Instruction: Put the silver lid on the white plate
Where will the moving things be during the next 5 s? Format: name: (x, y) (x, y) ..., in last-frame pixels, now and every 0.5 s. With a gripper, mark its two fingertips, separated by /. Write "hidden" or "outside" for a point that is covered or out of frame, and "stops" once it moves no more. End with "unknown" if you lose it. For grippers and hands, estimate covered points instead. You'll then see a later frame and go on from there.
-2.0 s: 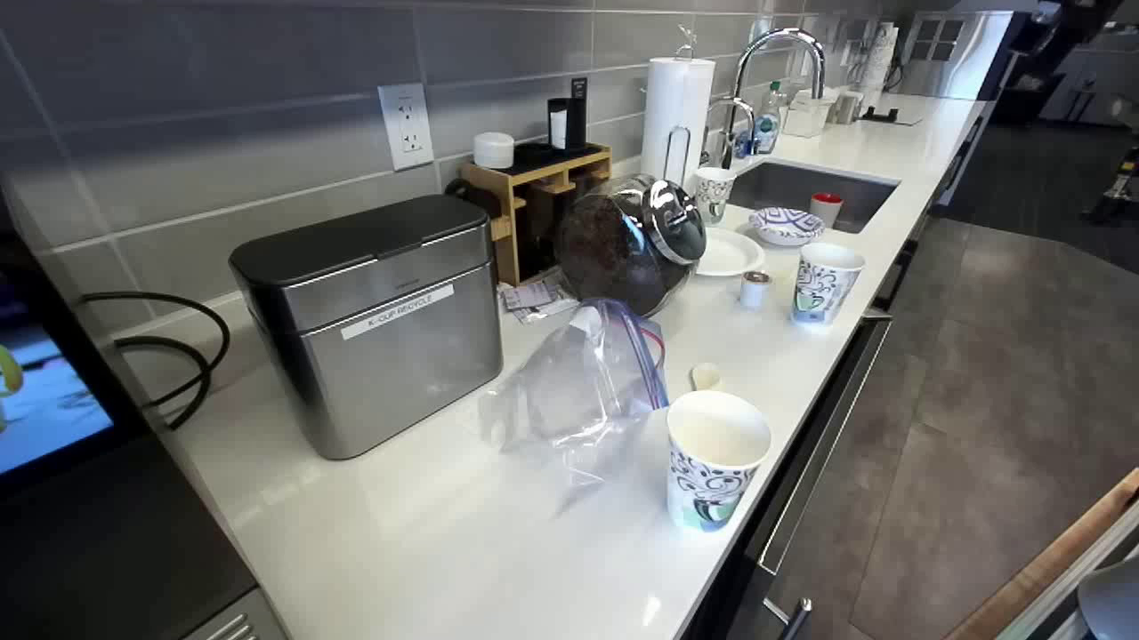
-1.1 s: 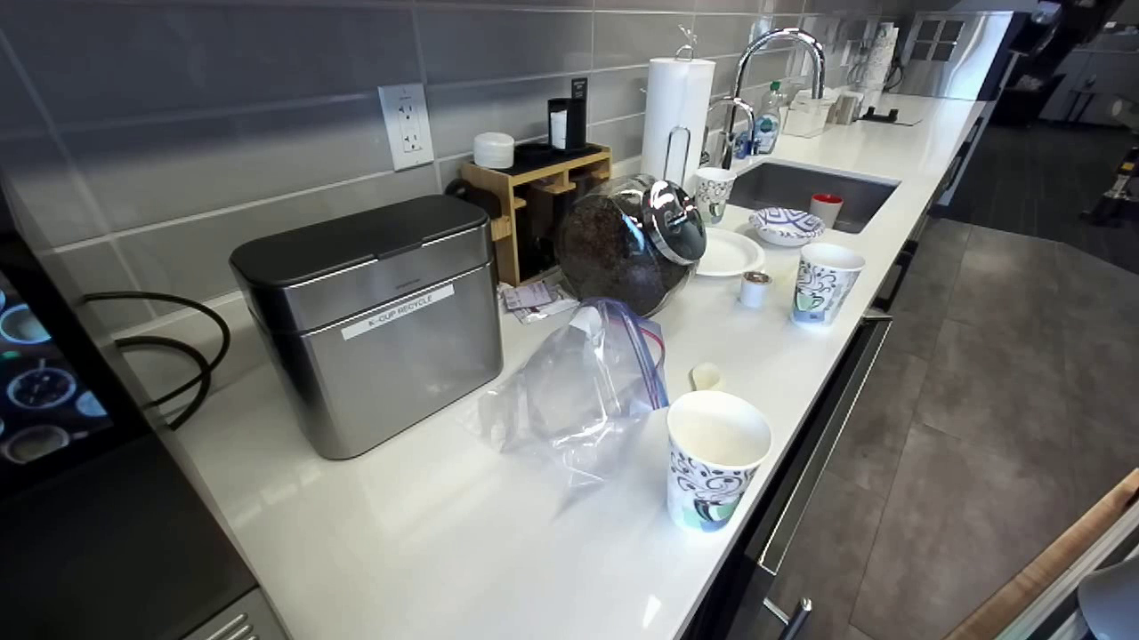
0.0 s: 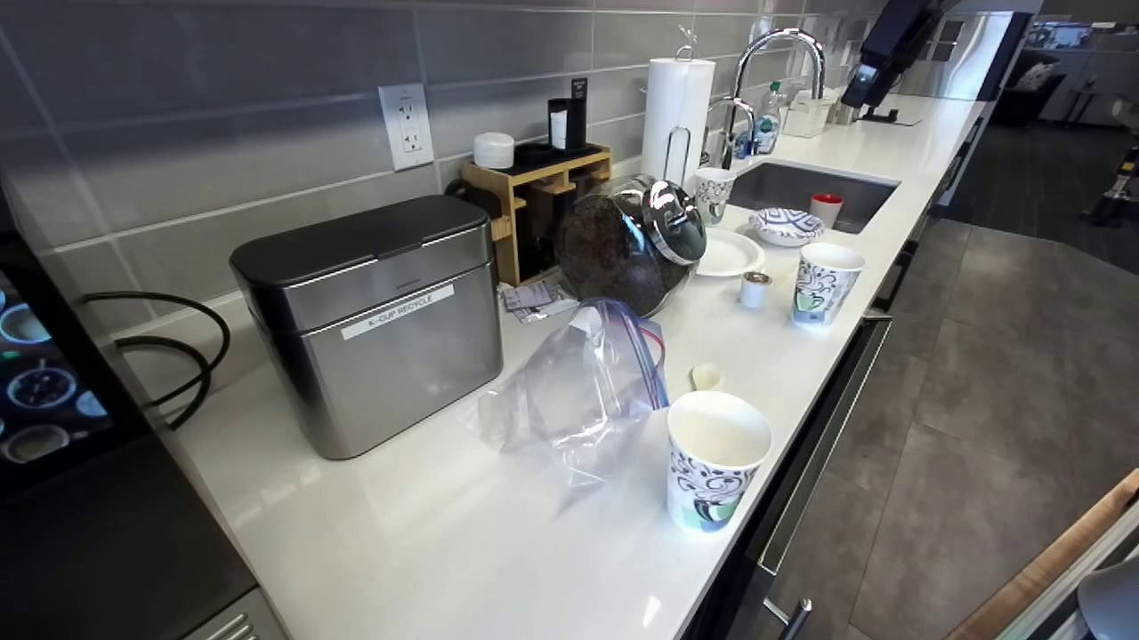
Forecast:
gripper: (868, 104)/(851, 106) (855, 121)/(840, 126) (830, 140)/(812, 149) (793, 168)/(770, 183) (779, 185)/(756, 201) (761, 187)/(734, 204) (738, 195)/(709, 210) (729, 200)/(700, 216) (718, 201)/(690, 215) (700, 209)/(683, 217) (689, 206)/(688, 207)

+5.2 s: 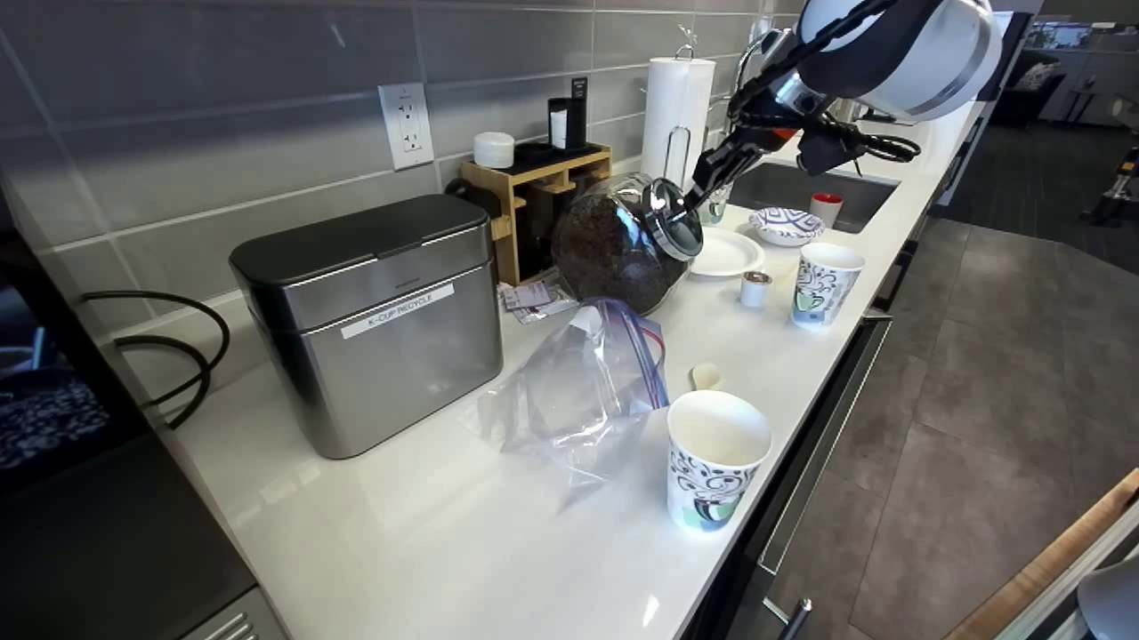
silver lid: (673, 220) (673, 220) (673, 220) (673, 220) (673, 219) (673, 218) (675, 214) (677, 207) (688, 185) (714, 174) (743, 172)
gripper: (690, 203)/(688, 204) (700, 193)/(682, 203) (700, 192)/(676, 209) (704, 197)/(683, 215) (703, 204)/(683, 221) (693, 214)/(682, 223) (693, 212)/(683, 221) (696, 200)/(686, 209) (701, 179)/(691, 187) (743, 166)/(733, 174) (758, 163)/(748, 170)

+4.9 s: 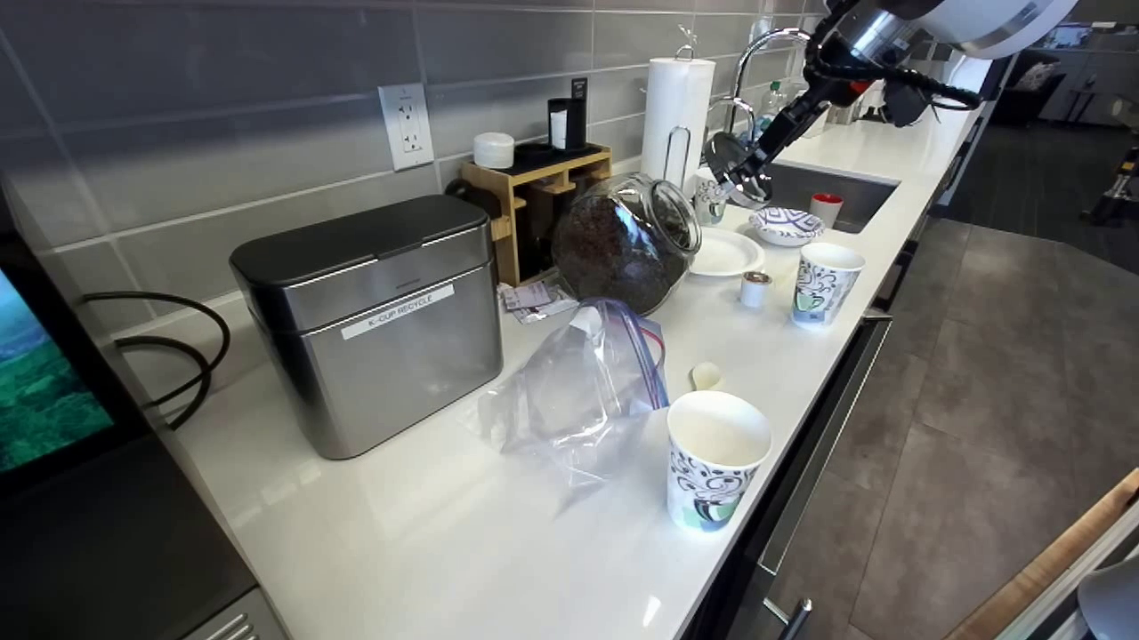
silver lid: (737, 171) (760, 177) (755, 190) (724, 202) (717, 219) (713, 234) (711, 247) stops
gripper: (758, 163)/(748, 170) (781, 172)/(767, 177) (771, 183)/(756, 188) (741, 196)/(728, 201) (732, 212)/(720, 217) (723, 222)/(712, 229) (727, 216)/(706, 229) (735, 206)/(711, 219) (752, 181)/(725, 193) (778, 163)/(747, 174) (786, 155)/(753, 166)

